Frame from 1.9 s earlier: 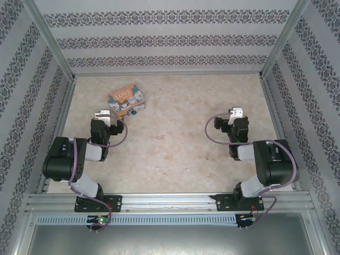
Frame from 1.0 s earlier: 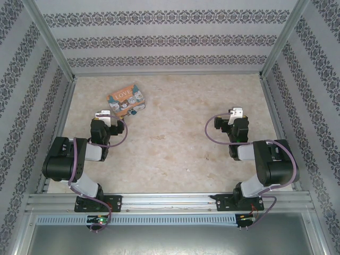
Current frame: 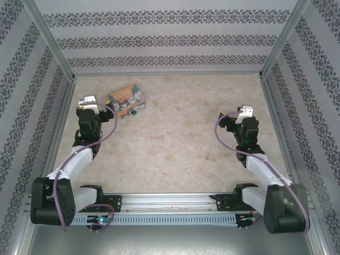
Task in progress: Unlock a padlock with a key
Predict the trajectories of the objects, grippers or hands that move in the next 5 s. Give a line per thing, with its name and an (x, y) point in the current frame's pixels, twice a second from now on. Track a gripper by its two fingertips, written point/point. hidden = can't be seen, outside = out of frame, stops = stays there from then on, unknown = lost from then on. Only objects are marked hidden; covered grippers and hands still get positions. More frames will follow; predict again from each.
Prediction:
orange LOVE tin box: (126, 101) (126, 101) (128, 102) (137, 106) (146, 111) (154, 116) (162, 123) (168, 128) stops
small blue padlock: (133, 112) (133, 112) (134, 113) (141, 118) (147, 124) (153, 130) (158, 136) (163, 141) stops
robot's left gripper: (87, 104)/(107, 101) (93, 101)/(108, 92) (109, 104)/(119, 94) (113, 107)/(121, 100) (123, 108)/(131, 104) (142, 114)/(149, 114) (154, 121)/(161, 123) (146, 113)/(157, 115) (131, 130)/(143, 130) (129, 144)/(140, 139) (130, 142)/(140, 138)
robot's right gripper: (224, 112)/(243, 114) (218, 110)/(234, 114) (216, 114)/(231, 118) (215, 116)/(230, 119) (213, 115)/(228, 118) (212, 116)/(227, 119) (212, 120)/(226, 125) (211, 128)/(222, 133) (204, 145)/(211, 148) (202, 152)/(208, 154) (204, 156)/(209, 157)

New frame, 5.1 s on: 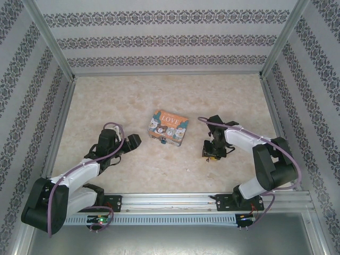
robot's left gripper: (130, 142)/(140, 138) (130, 142)/(140, 137) (130, 142)/(140, 137) (130, 135)/(140, 130) (140, 128)/(145, 120) (166, 121)/(165, 110) (178, 118)/(175, 106) (180, 115)/(176, 106) (179, 113)/(176, 107) (177, 112)/(177, 110) (177, 111)/(177, 111)
robot's right gripper: (205, 157)/(210, 158) (205, 159)/(209, 160) (206, 160)/(208, 161) (205, 153)/(205, 153) (196, 132)/(196, 132) (185, 120)/(185, 120) (176, 114)/(176, 114) (173, 113)/(173, 113) (174, 113)/(174, 113) stops

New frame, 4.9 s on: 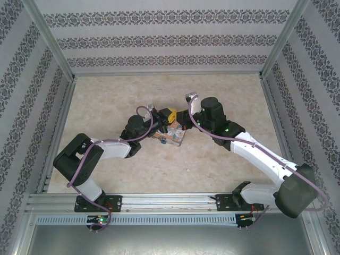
small metal key: hidden hidden (160, 113) (161, 114) (160, 114) (160, 114) (160, 116) (161, 123) (169, 128) stops
robot's left gripper: (177, 111)/(177, 111) (171, 109)/(171, 109) (160, 104)/(160, 104) (162, 107)/(162, 107) (162, 107)/(162, 107) (162, 106)/(162, 106) (162, 106)/(162, 106) (155, 104)/(159, 104) (135, 115)/(145, 115) (132, 136)/(143, 135) (139, 137)/(148, 137)
robot's right gripper: (175, 114)/(175, 114) (183, 107)/(188, 106) (180, 101)/(184, 100) (164, 112)/(166, 112) (159, 118)/(160, 118) (158, 117)/(158, 117) (157, 117)/(157, 116) (159, 119)/(159, 119) (171, 126)/(171, 126) (171, 130)/(171, 130) (169, 130)/(169, 130)

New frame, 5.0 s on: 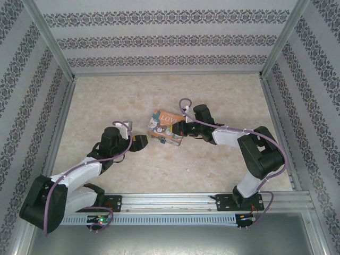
small metal key: (169, 129) (166, 131) (166, 131) (166, 131) (166, 131) (166, 131) (166, 131) (172, 129) (178, 131) (181, 139) (178, 145)
robot's left gripper: (139, 137)/(148, 137) (148, 143)/(156, 144) (152, 143)/(160, 145) (157, 141)/(165, 143) (160, 139)/(166, 141) (161, 139)/(166, 141) (163, 139)/(166, 140) (164, 140)/(166, 140) (162, 141)/(165, 141) (165, 139)/(167, 138) (168, 137)/(170, 136)
robot's right gripper: (170, 130)/(170, 130) (166, 132)/(166, 132) (166, 132)/(166, 132) (166, 132)/(166, 132) (166, 132)/(166, 132) (166, 131)/(166, 131) (167, 131)/(167, 131) (169, 130)/(169, 130) (179, 130)/(179, 130) (182, 142)/(182, 142) (178, 149)/(178, 149)

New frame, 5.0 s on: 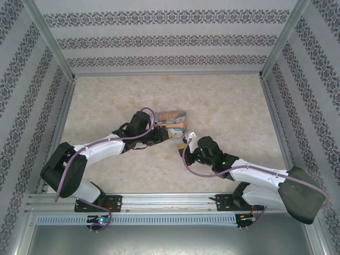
small metal key: (178, 145) (177, 143) (175, 141) (175, 140) (174, 139) (175, 140) (174, 140) (174, 139) (174, 139) (173, 137) (172, 136)
robot's right gripper: (178, 149)/(178, 149) (177, 144)/(177, 144) (176, 144)/(176, 144) (175, 143)/(175, 143) (174, 142)/(174, 142) (176, 143)/(176, 143) (176, 144)/(176, 144) (175, 142)/(175, 142) (174, 142)/(174, 142) (173, 140)/(173, 140) (172, 139)/(172, 139)

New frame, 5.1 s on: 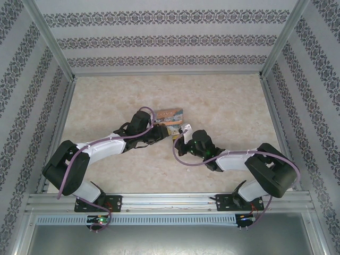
robot's left gripper: (168, 134)/(170, 133) (168, 133)/(170, 132) (167, 133)/(169, 132) (170, 136)/(171, 135) (170, 137)/(173, 136) (167, 137)/(173, 133) (153, 132)/(161, 129) (153, 140)/(158, 135) (157, 141)/(161, 135) (159, 143)/(162, 136) (164, 145)/(166, 140)

